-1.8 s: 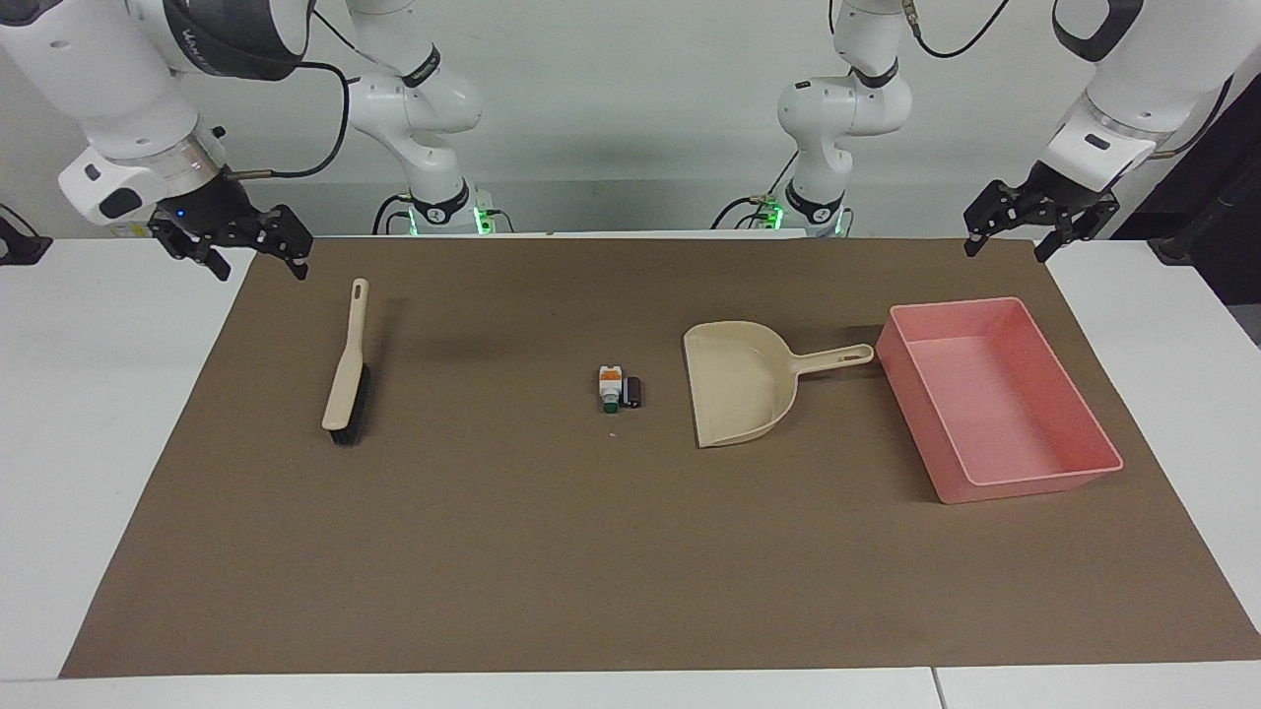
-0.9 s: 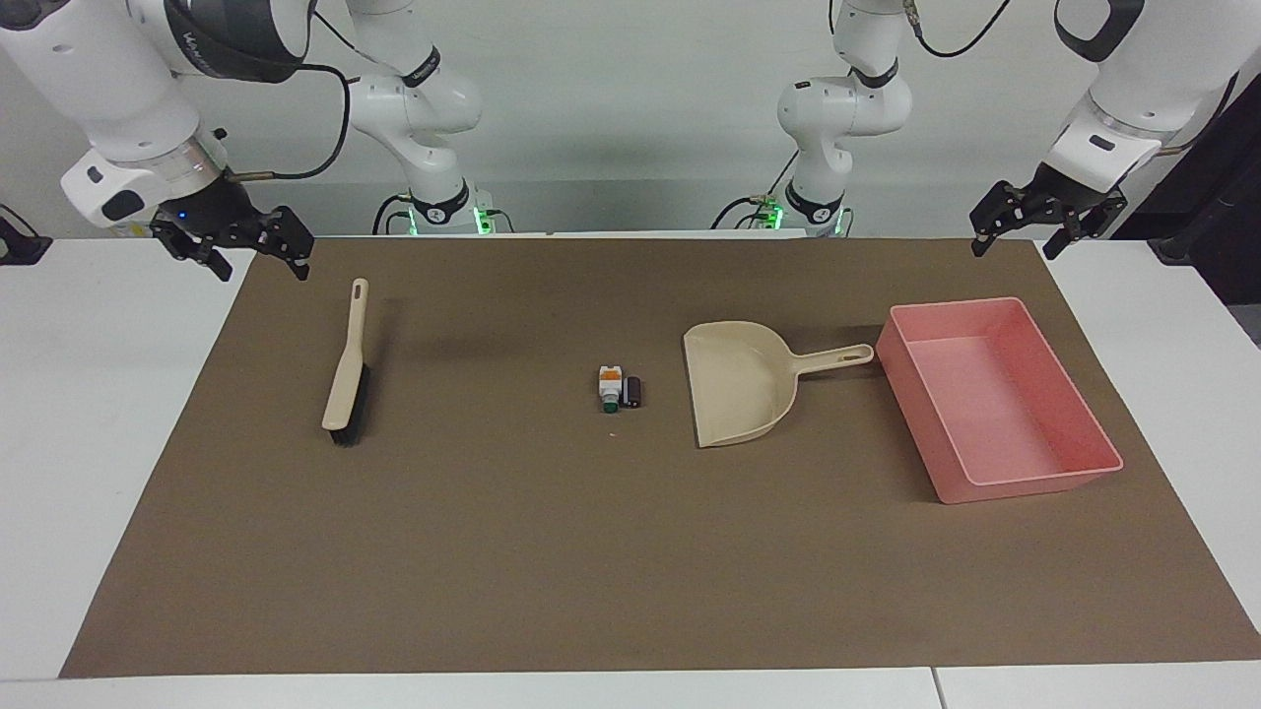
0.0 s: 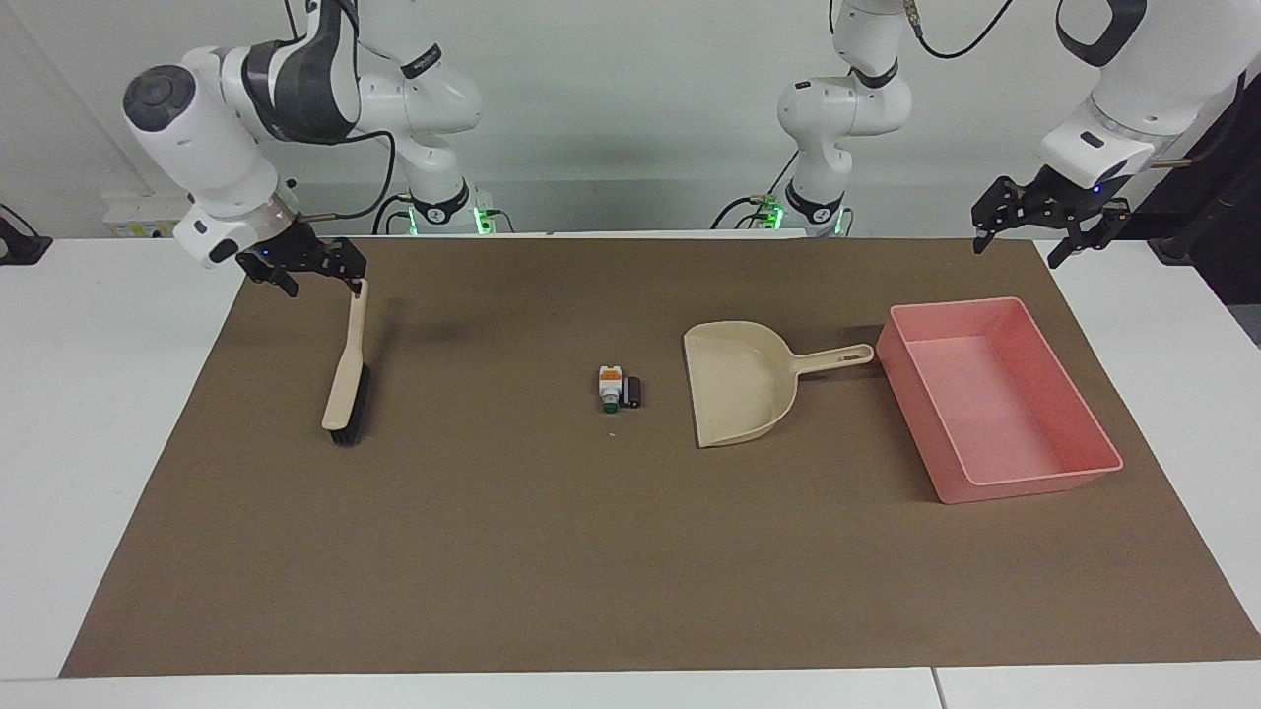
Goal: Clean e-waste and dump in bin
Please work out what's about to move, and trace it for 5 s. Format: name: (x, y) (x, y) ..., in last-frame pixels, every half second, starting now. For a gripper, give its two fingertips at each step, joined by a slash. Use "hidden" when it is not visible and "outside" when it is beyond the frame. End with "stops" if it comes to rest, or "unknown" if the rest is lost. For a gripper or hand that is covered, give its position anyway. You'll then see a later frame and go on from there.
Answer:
beige hand brush: (349, 372) (349, 372) (349, 372) (349, 372) (349, 372) (349, 372) (353, 372) (374, 365) (446, 361) (509, 358) (520, 356)
robot's left gripper: (985, 247)/(1054, 260) (960, 266)/(1017, 305) (879, 298)/(908, 344) (829, 337)/(849, 382) (811, 347)/(832, 389) (807, 348)/(827, 389) (806, 353)/(826, 391) (805, 354)/(825, 391) (804, 367)/(812, 382) (808, 358)/(815, 374) (797, 358)/(803, 374)
robot's right gripper: (295, 292)/(354, 290) (321, 313)/(374, 309) (327, 323)/(376, 319) (335, 328)/(375, 324) (340, 329)/(371, 326) (345, 329)/(370, 326) (352, 329)/(366, 327) (367, 317)/(383, 314) (469, 304)/(485, 304) (511, 302)/(527, 302) (517, 304)/(531, 304)

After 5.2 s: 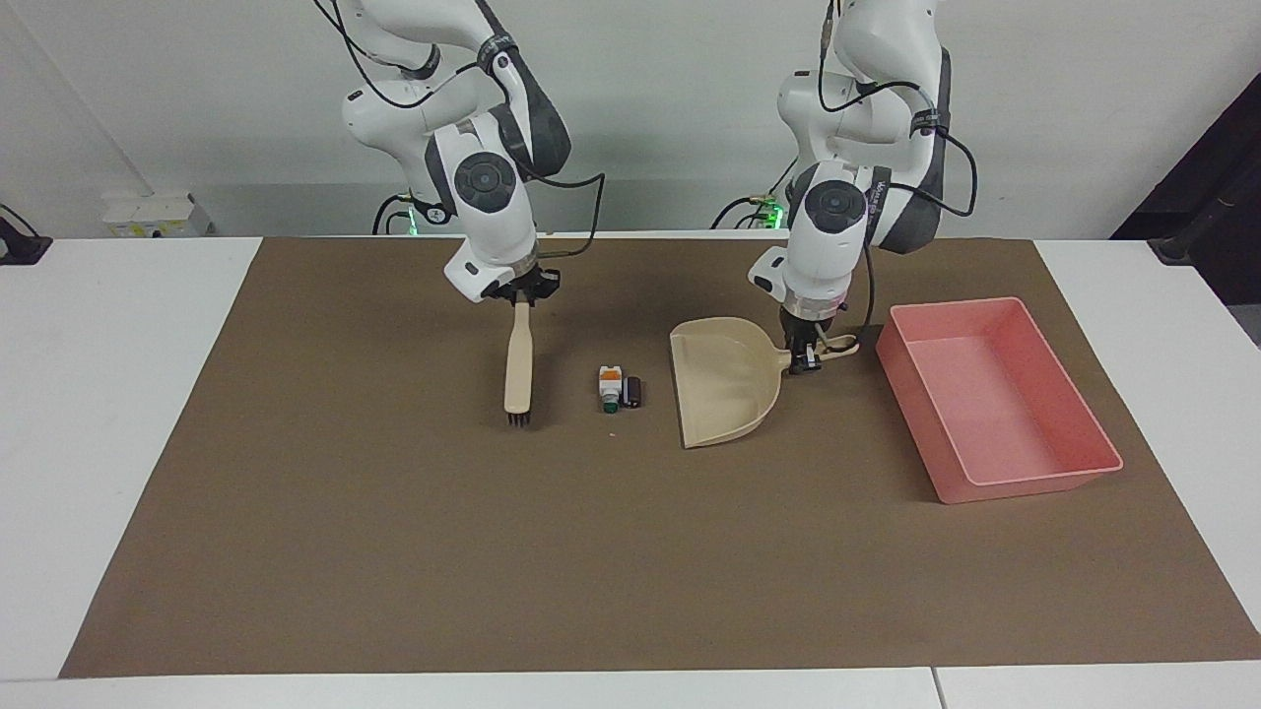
beige hand brush: (520, 356) (549, 351) (555, 354) (577, 359) (592, 362) (606, 362) (623, 359) (642, 360) (662, 358) (671, 355) (638, 352)
white switch with green button: (611, 388) (611, 388) (611, 388) (611, 388) (613, 388) (625, 388) (641, 386) (661, 386) (679, 388) (696, 389) (699, 391)
black capacitor: (633, 392) (633, 392) (633, 392) (633, 392) (636, 392) (653, 392) (662, 394) (692, 401) (719, 406) stops
robot's right gripper: (517, 304)/(532, 304) (543, 300)/(557, 300) (551, 305)/(565, 305) (575, 315)/(589, 314) (594, 319)/(607, 319) (605, 315)/(619, 315) (621, 314)/(635, 314) (642, 317)/(656, 316) (657, 317)/(671, 317) (675, 312)/(689, 312) (639, 302)/(653, 302)

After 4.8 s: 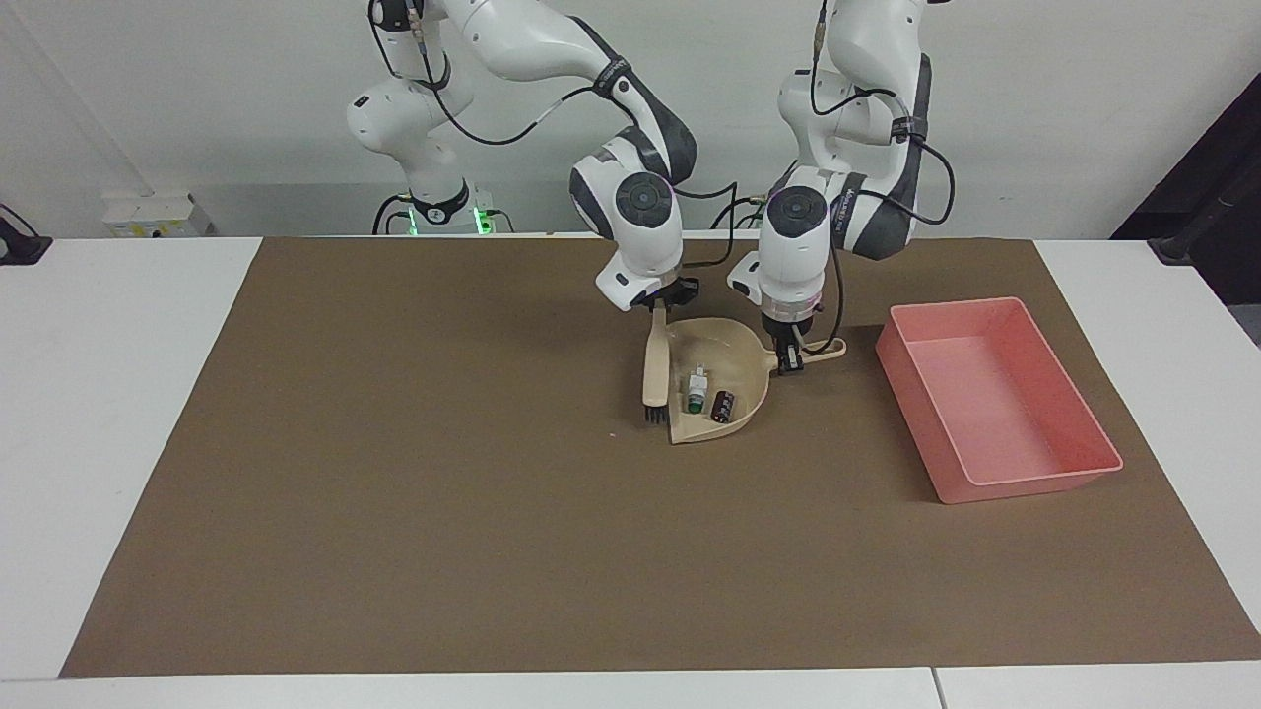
beige hand brush: (658, 356) (577, 348) (450, 355) (378, 360) (360, 367) stops
beige dustpan: (725, 376) (734, 380) (746, 380) (783, 375) (853, 362) (943, 357) (1012, 343) (1042, 333) (1053, 330) (1028, 332) (925, 341)
white switch with green button: (697, 390) (704, 392) (717, 392) (756, 390) (828, 378) (915, 376) (981, 362) (959, 377) hidden hidden hidden
black capacitor: (723, 406) (722, 409) (749, 415) (771, 405) (854, 396) (938, 390) (1002, 374) (988, 366) (963, 383) (974, 399) (1004, 394)
robot's left gripper: (781, 360)/(785, 375) (786, 367)/(790, 382) (803, 370)/(806, 386) (845, 360)/(851, 376) (912, 347)/(919, 364) (1004, 322)/(1016, 339) (1089, 296)/(1105, 312) (1109, 287)/(1125, 302) (1119, 283)/(1134, 299) (1103, 288)/(1117, 304) (992, 314)/(998, 332)
robot's right gripper: (653, 310)/(667, 310) (573, 294)/(588, 293) (449, 297)/(464, 297) (379, 307)/(395, 308) (362, 319)/(376, 319) (359, 318)/(374, 318) (363, 318)/(377, 318) (364, 320)/(378, 320) (361, 320)/(382, 319) (352, 319)/(389, 318) (327, 319)/(381, 318)

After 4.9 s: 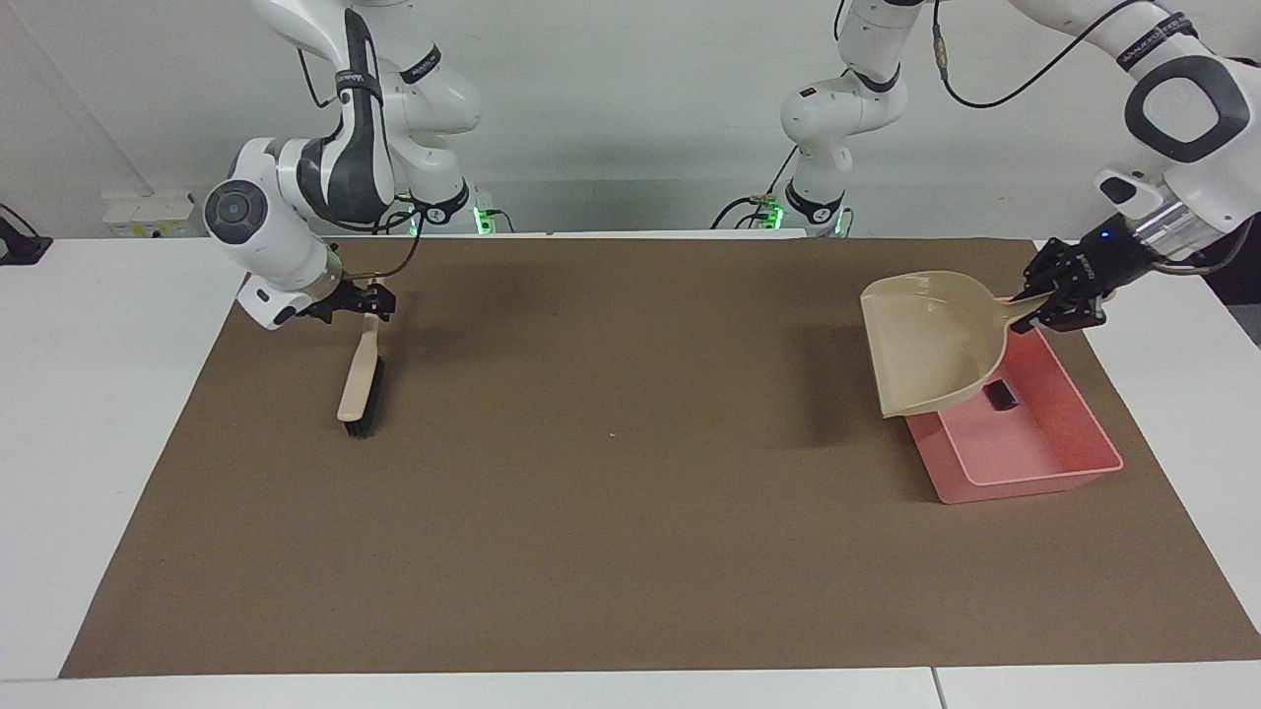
beige dustpan: (944, 339) (836, 354) (791, 374) (764, 394) (760, 400) stops
robot's left gripper: (1014, 310)/(1022, 328) (900, 332)/(903, 349) (847, 351)/(851, 368) (817, 373)/(821, 390) (815, 386)/(819, 403) (805, 378)/(813, 408) (813, 359)/(831, 403) (887, 346)/(925, 387) (920, 335)/(976, 365) (925, 310)/(986, 324) (961, 261)/(1023, 266)
robot's right gripper: (331, 319)/(384, 318) (292, 311)/(354, 309) (238, 250)/(311, 249) (234, 278)/(305, 278) (225, 262)/(298, 262) stops

